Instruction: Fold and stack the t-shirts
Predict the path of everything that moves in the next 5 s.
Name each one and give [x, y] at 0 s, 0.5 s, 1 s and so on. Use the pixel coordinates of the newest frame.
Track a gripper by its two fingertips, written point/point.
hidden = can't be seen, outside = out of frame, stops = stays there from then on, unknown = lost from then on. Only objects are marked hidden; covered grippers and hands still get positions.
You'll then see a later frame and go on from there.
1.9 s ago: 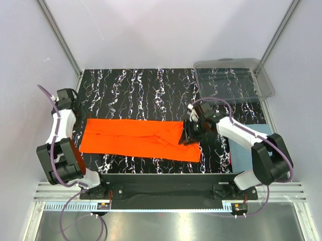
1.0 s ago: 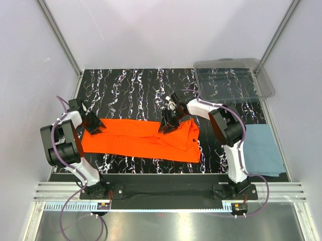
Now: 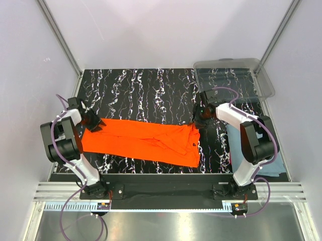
orange t-shirt: [142, 141] [141, 141] [142, 141] [142, 141] [142, 140] [138, 132] [136, 125] [135, 124] [135, 122] [128, 115] [130, 116]
robot's left gripper: [101, 128]/[105, 125] [99, 128]/[103, 124] [95, 123]/[101, 117] [117, 140]/[125, 136] [114, 142]/[122, 137] [113, 141]/[124, 136] [120, 128]/[135, 124] [133, 115]/[146, 119] [141, 113]/[154, 119] [131, 103]/[145, 102] [101, 110]/[117, 107]
robot's right gripper: [189, 125]/[196, 127] [197, 132]/[197, 132] [195, 124]/[205, 126] [177, 131]/[192, 140] [171, 139]/[182, 150] [165, 127]/[178, 136] [165, 88]/[179, 90] [180, 93]/[198, 94] [195, 115]/[213, 118] [195, 120]/[212, 124] [192, 119]/[209, 123]

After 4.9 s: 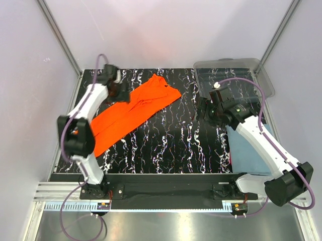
orange t-shirt: [129, 115] [131, 117] [142, 121] [153, 126] [154, 127] [156, 123] [159, 118] [161, 115] stops
robot's left gripper: [111, 104]/[128, 103] [102, 130]/[117, 127] [125, 141]/[140, 136] [154, 147]/[168, 140] [126, 129]/[141, 123] [123, 139]/[137, 132] [128, 149]/[142, 142] [130, 153]/[141, 147] [131, 156]/[138, 151] [134, 155]/[139, 152] [135, 155]/[137, 154]
robot's right gripper: [193, 120]/[210, 124] [191, 121]/[207, 125] [189, 123]/[205, 127] [172, 99]/[187, 100] [156, 97]/[170, 98] [151, 108]/[165, 107] [156, 99]/[170, 95] [156, 98]/[171, 95] [176, 157]/[185, 158] [172, 156]/[179, 159] [172, 157]/[174, 159]

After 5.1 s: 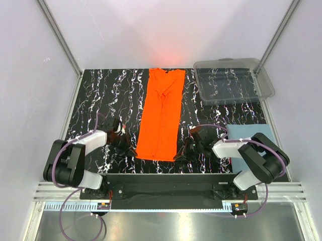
orange t-shirt: [161, 115] [163, 121] [165, 125] [166, 113] [166, 107] stops
robot's left gripper: [137, 155]/[137, 155] [142, 164]/[142, 164] [145, 170]/[145, 170] [152, 119]/[152, 119] [150, 112]/[150, 112] [148, 110]/[148, 110] [138, 99]/[142, 96] [154, 120]/[158, 119] [156, 117]/[160, 115] [150, 92]/[154, 89] [154, 111]/[157, 110]
robot's right gripper: [175, 159]/[175, 159] [184, 165]/[184, 165] [191, 170]/[191, 170] [188, 119]/[188, 119] [183, 109]/[183, 109] [183, 106]/[183, 106] [187, 91]/[192, 93] [173, 117]/[179, 118] [173, 115]/[179, 115] [167, 90]/[175, 89] [175, 107]/[183, 107]

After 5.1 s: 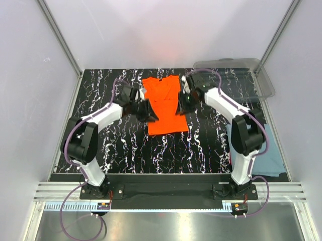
orange t-shirt: [165, 106] [165, 106] [165, 106] [164, 109] [162, 120] [159, 132] stops
robot's left gripper: [155, 120]/[158, 119] [155, 126]/[157, 125] [152, 132]/[154, 131] [152, 135]/[153, 134] [149, 152]/[151, 151] [138, 160]/[145, 154] [135, 166]/[139, 158] [136, 165]/[139, 158] [138, 168]/[141, 161] [138, 167]/[140, 162] [139, 164]/[139, 164]
robot's right gripper: [176, 114]/[180, 115] [171, 128]/[171, 128] [179, 131]/[179, 131] [188, 131]/[188, 131] [191, 149]/[191, 149] [191, 159]/[197, 164] [182, 164]/[187, 170] [179, 160]/[182, 166] [179, 158]/[182, 164] [178, 158]/[180, 163] [180, 161]/[180, 161]

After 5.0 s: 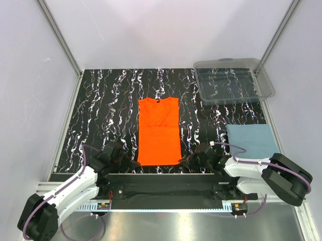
orange t-shirt: [159, 133] [160, 135] [161, 142] [159, 149] [158, 147] [158, 139] [159, 134] [160, 130] [160, 128] stops
robot's left gripper: [139, 164]/[139, 164] [137, 164]/[137, 164] [135, 164]/[135, 164] [128, 172]/[128, 172] [129, 161]/[129, 161] [134, 131]/[134, 131] [141, 113]/[141, 113] [148, 106]/[148, 106] [146, 101]/[149, 99] [145, 96]/[149, 93] [155, 109]/[156, 107]
robot's right gripper: [180, 162]/[180, 162] [178, 166]/[178, 166] [174, 175]/[174, 175] [172, 183]/[172, 183] [174, 167]/[174, 167] [178, 145]/[178, 145] [181, 130]/[181, 130] [184, 123]/[184, 123] [184, 113]/[188, 117] [188, 113]/[193, 115] [162, 133]/[162, 133]

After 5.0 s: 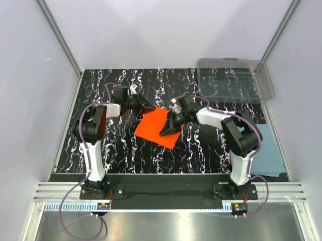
robot's left gripper: [155, 108]/[156, 107] [154, 112]/[156, 110] [145, 110]/[150, 108] [151, 151]/[158, 143] [163, 154]/[168, 145] [168, 148]/[171, 142] [167, 144]/[167, 144] [167, 137]/[167, 137] [165, 136]/[165, 136] [164, 139]/[164, 139] [162, 149]/[164, 147]
robot's right gripper: [161, 134]/[161, 135] [165, 150]/[166, 150] [169, 137]/[173, 140] [189, 133]/[196, 138] [191, 137]/[199, 142] [191, 140]/[200, 146] [183, 132]/[193, 141] [174, 127]/[181, 138] [172, 126]/[176, 134] [175, 126]/[176, 128] [190, 125]/[190, 125]

